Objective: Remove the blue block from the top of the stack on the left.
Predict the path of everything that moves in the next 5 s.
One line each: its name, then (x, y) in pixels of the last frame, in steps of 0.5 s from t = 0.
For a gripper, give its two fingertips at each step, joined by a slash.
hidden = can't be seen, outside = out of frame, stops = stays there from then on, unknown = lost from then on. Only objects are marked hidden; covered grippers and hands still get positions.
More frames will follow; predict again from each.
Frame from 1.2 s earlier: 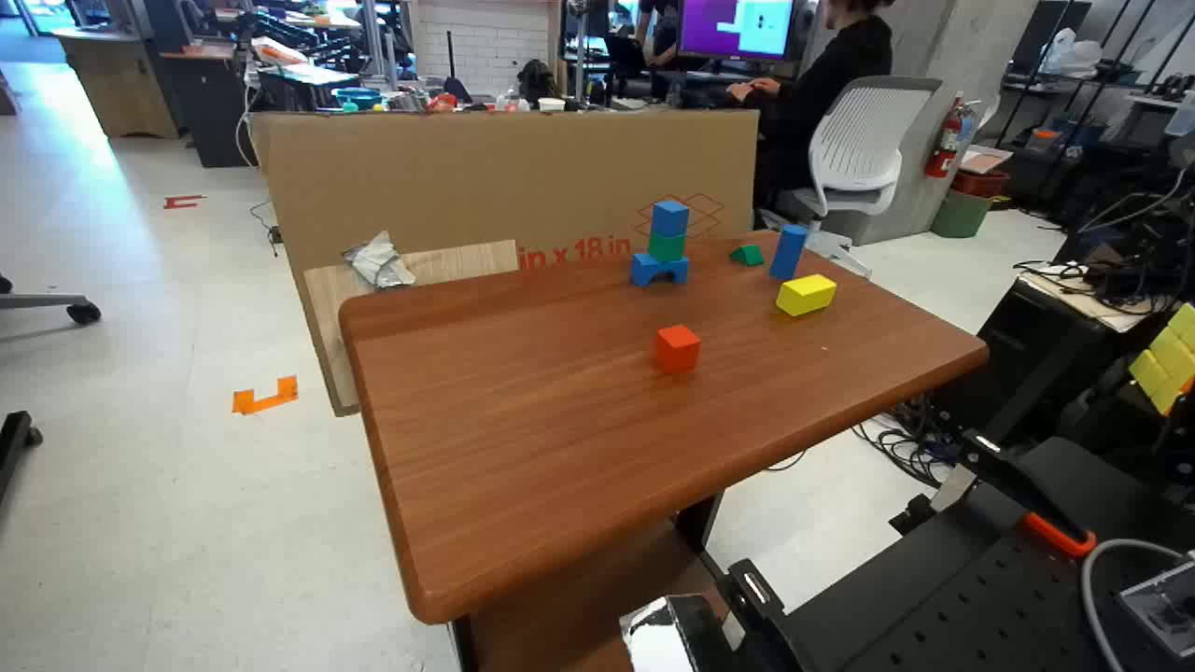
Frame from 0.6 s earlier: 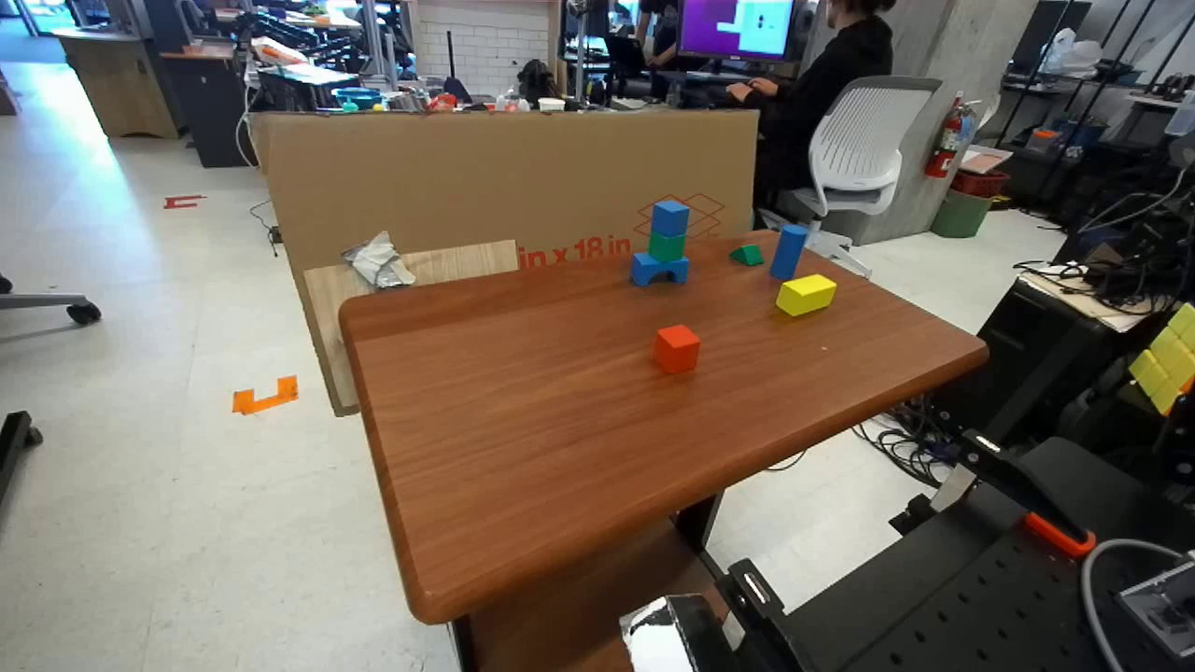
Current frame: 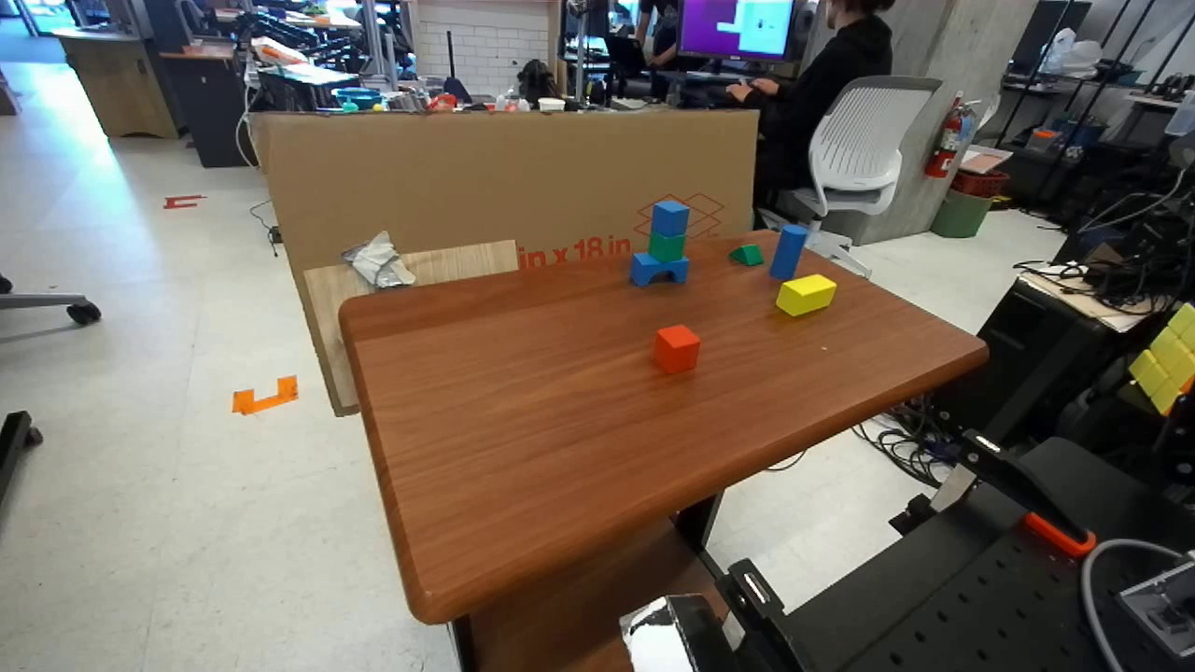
gripper: outside outside outside (741, 37)/(674, 36) (708, 110)/(645, 112) (705, 163)/(642, 169) (704, 194)/(642, 201) (704, 206)/(642, 214) (705, 215)/(644, 225) (682, 218)/(651, 225) (683, 214)/(660, 218)

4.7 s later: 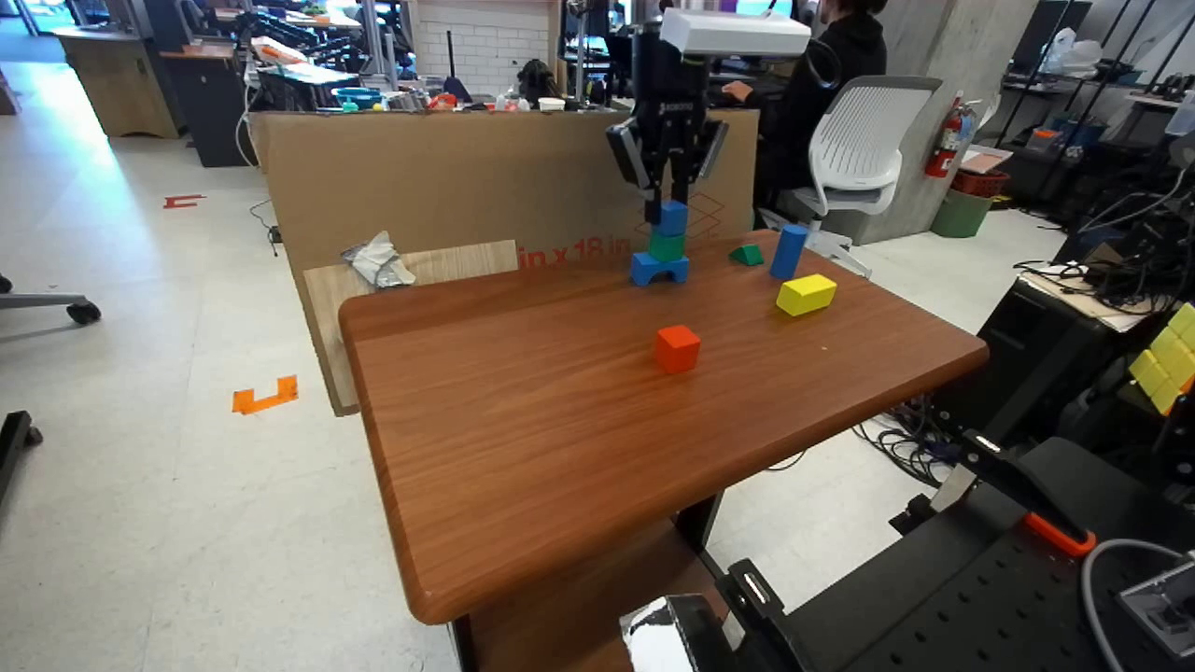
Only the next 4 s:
blue cube: (670, 218) (675, 213) (659, 237) (662, 275) (656, 280) (644, 295) stops
gripper: (678, 217)/(655, 222) (682, 211)/(660, 216) (667, 235)/(644, 241) (669, 273)/(647, 281) (663, 276)/(641, 285) (651, 291)/(631, 300) (657, 288)/(621, 304) (666, 262)/(607, 286) (689, 192)/(621, 208)

